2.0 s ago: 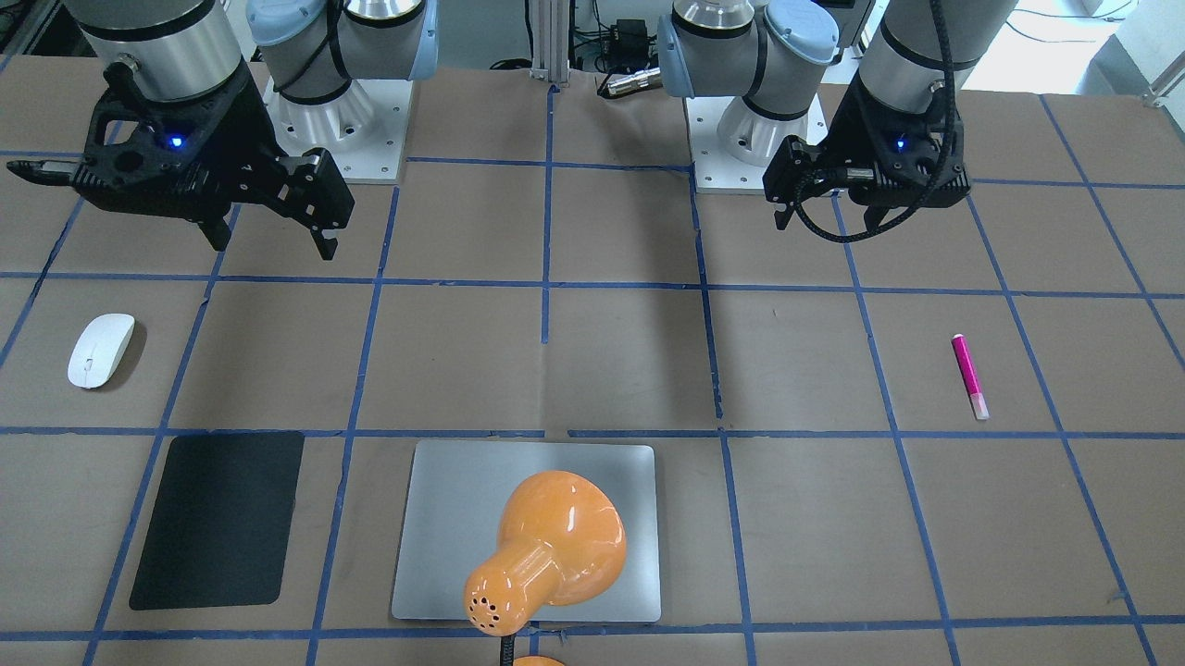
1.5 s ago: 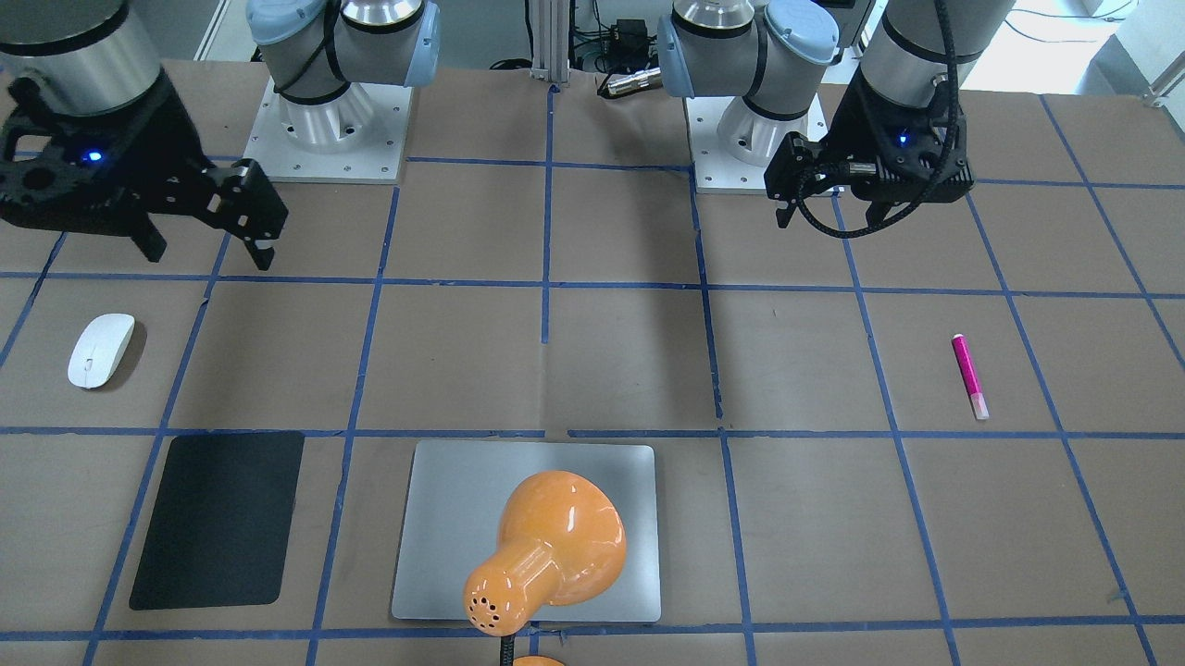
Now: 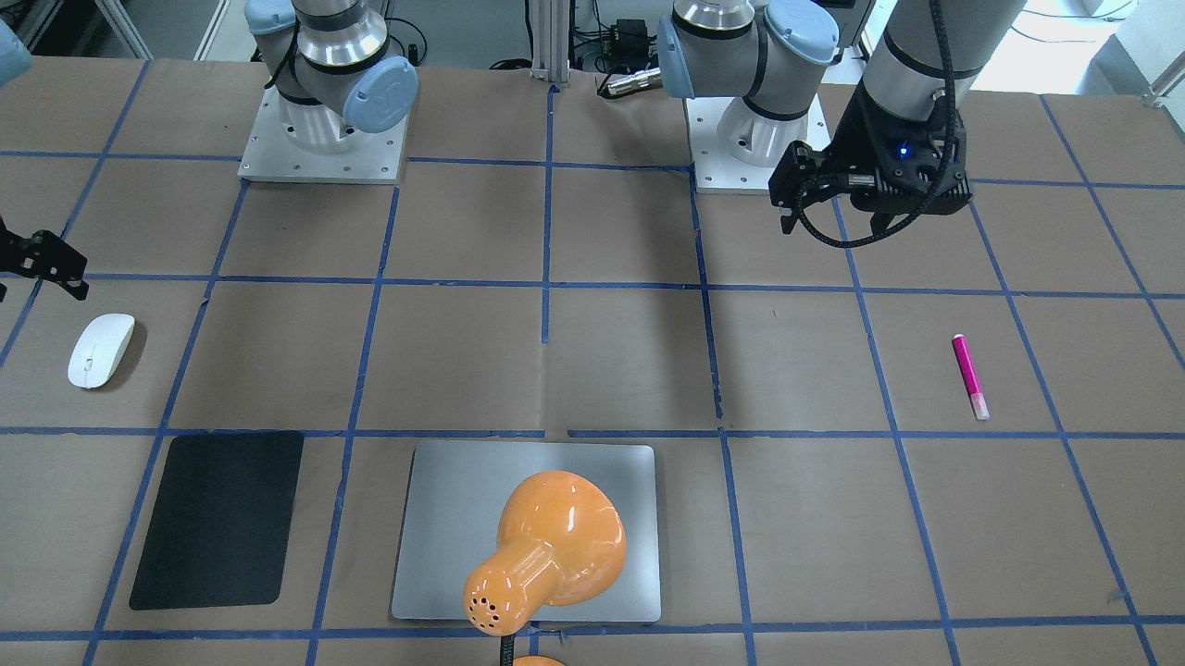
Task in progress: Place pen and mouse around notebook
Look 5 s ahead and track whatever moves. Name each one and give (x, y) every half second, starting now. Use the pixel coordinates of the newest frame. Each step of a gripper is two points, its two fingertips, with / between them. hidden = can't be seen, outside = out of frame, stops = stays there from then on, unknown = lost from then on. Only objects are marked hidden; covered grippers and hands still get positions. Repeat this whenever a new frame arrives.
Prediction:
white computer mouse: (102, 350) (102, 350) (102, 350) (91, 361) (77, 374) (126, 422) (179, 472) (222, 512) stops
pink pen: (968, 376) (968, 376) (968, 376) (968, 376) (968, 376) (968, 376) (968, 376) (969, 376) (973, 376) (980, 378) (995, 384)
robot's left gripper: (879, 234)/(798, 232) (939, 246)/(865, 252) (1012, 259)/(948, 270) (1039, 312)/(977, 319) (1032, 351)/(971, 350) (1024, 368)/(968, 367) (1006, 374)/(961, 373) (997, 374)/(957, 373) (989, 377)/(954, 376) (979, 379)/(964, 379) (994, 386)/(984, 385)
robot's right gripper: (96, 301)/(23, 303) (131, 331)/(67, 334) (133, 338)/(72, 340) (122, 341)/(80, 341) (107, 359)/(62, 358) (186, 439)/(139, 439) (251, 488)/(205, 488) (255, 500)/(207, 500) (254, 467)/(178, 463) (270, 361)/(183, 351) (278, 234)/(182, 218)

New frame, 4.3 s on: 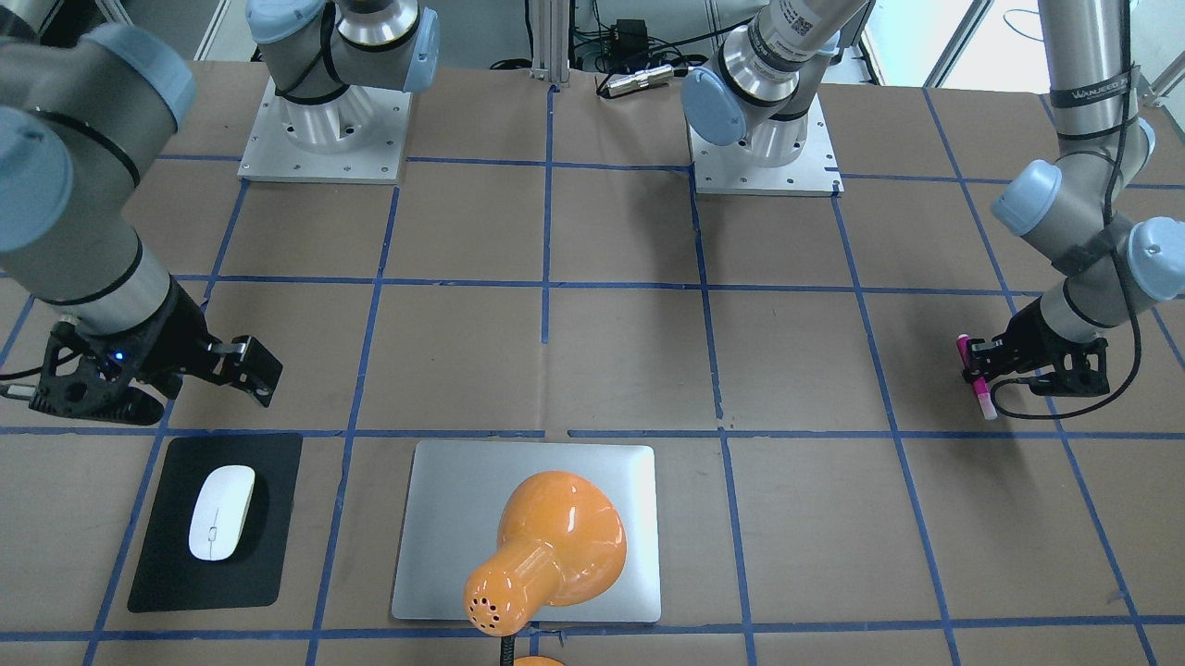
pink pen: (976, 376) (991, 382) (970, 396) (929, 414) (830, 419) (732, 422) (653, 402) (596, 382) (556, 372) (549, 372) (541, 372)
robot's left gripper: (981, 378)/(962, 378) (985, 382)/(975, 381) (986, 404)/(975, 405) (909, 416)/(899, 419) (833, 421)/(824, 426) (733, 419)/(726, 427) (644, 398)/(640, 407) (589, 376)/(586, 385) (558, 370)/(555, 379) (545, 368)/(542, 377) (542, 361)/(534, 382)
robot's right gripper: (266, 399)/(182, 392) (276, 263)/(182, 247) (286, 220)/(189, 205) (308, 242)/(209, 229) (315, 242)/(217, 231) stops

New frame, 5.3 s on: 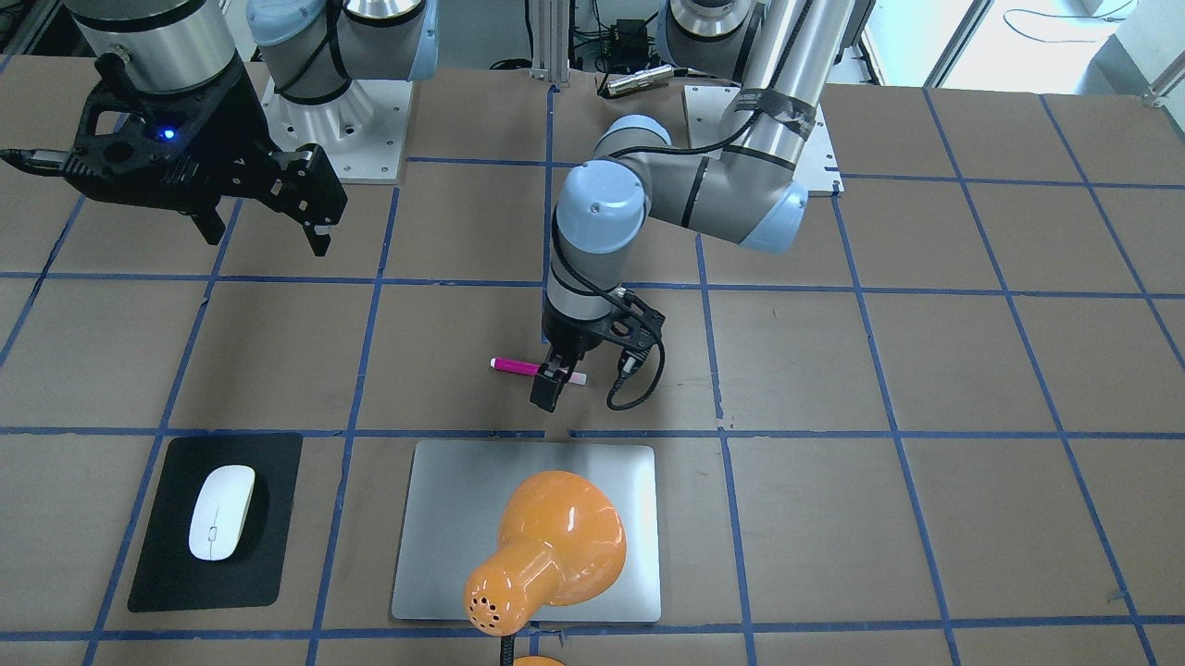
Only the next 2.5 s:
robot's left gripper: (569, 361)/(546, 402) (656, 384)/(617, 427) (749, 383)/(696, 416) (862, 329)/(791, 343) (915, 258)/(832, 263) (876, 226)/(794, 226)

